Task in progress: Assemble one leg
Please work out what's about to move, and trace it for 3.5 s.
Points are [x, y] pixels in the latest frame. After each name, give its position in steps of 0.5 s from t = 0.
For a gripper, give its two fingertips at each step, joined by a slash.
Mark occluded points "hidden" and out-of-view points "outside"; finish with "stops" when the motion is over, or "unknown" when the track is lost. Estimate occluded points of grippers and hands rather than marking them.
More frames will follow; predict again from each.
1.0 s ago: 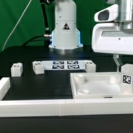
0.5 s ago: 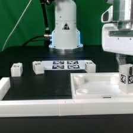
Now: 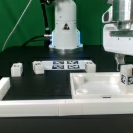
white square tabletop: [102, 87] [102, 87] [102, 87] [102, 87] [101, 86] [99, 86] [95, 85] [91, 84]
white table leg with tags: [127, 79] [127, 79] [127, 79] [127, 79] [127, 79] [122, 79] [117, 79] [111, 79]
gripper: [123, 71]/outside [117, 71]/outside [114, 72]/outside [114, 73]/outside [120, 73]/outside [118, 73]/[130, 74] [106, 71]/[118, 74] [102, 71]/[124, 75]

